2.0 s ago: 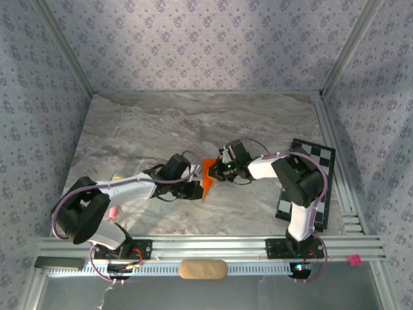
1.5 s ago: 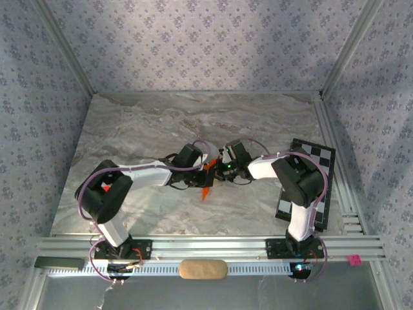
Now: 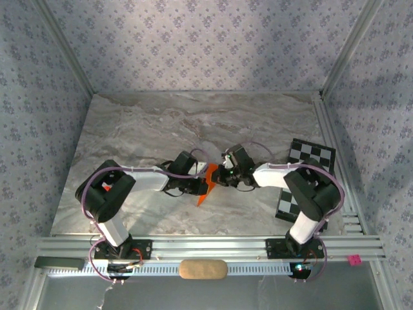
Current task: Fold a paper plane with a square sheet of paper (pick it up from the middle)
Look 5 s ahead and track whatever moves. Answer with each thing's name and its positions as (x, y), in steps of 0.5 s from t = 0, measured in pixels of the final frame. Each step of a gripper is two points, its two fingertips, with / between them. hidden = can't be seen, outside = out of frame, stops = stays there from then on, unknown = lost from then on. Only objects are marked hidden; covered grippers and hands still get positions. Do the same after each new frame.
robot's left gripper: (207, 192)/(207, 192) (206, 192)/(206, 192) (206, 192)/(206, 192) (206, 192)/(207, 192) (206, 192)/(207, 192) (204, 189)/(205, 189) (215, 185)/(216, 185) (210, 190)/(210, 190) (198, 200)/(199, 200) (186, 209)/(187, 209) (203, 181)/(204, 181)
robot's right gripper: (211, 180)/(212, 180) (218, 175)/(219, 175) (228, 167)/(229, 167) (221, 167)/(222, 168) (219, 173)/(219, 173) stops

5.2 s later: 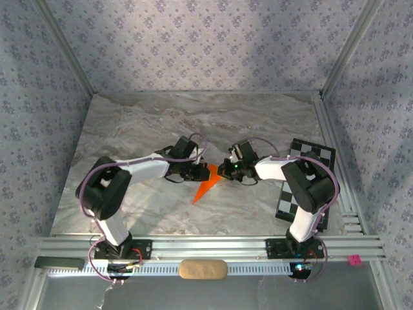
robot's left gripper: (209, 178)/(209, 178) (210, 184)/(210, 184) (212, 184)/(212, 184) (214, 184)/(214, 184) (207, 179)/(211, 179) (203, 184)/(205, 183) (201, 191)/(204, 191) (203, 193)/(206, 192) (207, 193)/(209, 192) (207, 188)/(207, 188) (201, 183)/(201, 183)
robot's right gripper: (218, 174)/(218, 174) (221, 170)/(222, 171) (223, 171)/(224, 171) (234, 161)/(235, 162) (226, 171)/(229, 172) (222, 175)/(225, 176) (220, 175)/(223, 176) (219, 181)/(222, 182) (218, 182)/(221, 183) (218, 181)/(222, 183) (205, 175)/(212, 178)

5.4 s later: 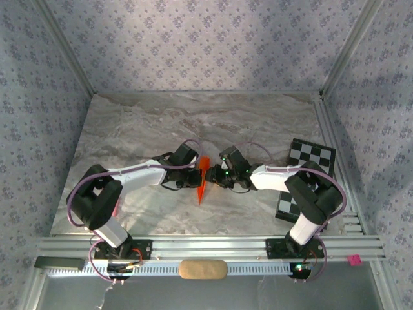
robot's right gripper: (206, 178)/(211, 180) (209, 179)/(210, 180) (209, 180)/(210, 180) (209, 180)/(209, 181) (209, 180)/(209, 181) (212, 176)/(217, 178) (222, 175)/(228, 178) (224, 176)/(230, 179) (225, 175)/(231, 178) (230, 174)/(236, 178) (231, 175)/(237, 178)

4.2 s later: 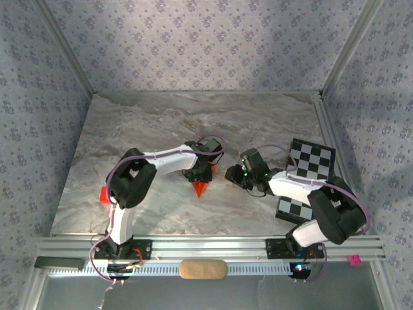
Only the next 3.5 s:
robot's left gripper: (196, 180)/(202, 181) (196, 179)/(202, 180) (194, 179)/(203, 180) (193, 179)/(203, 178) (189, 170)/(202, 170) (135, 159)/(159, 154) (103, 157)/(126, 150) (116, 151)/(138, 149)
robot's right gripper: (227, 175)/(233, 179) (231, 174)/(237, 178) (231, 175)/(237, 178) (232, 175)/(238, 178) (240, 166)/(249, 170) (274, 147)/(292, 150) (276, 152)/(293, 152) (275, 149)/(297, 150)

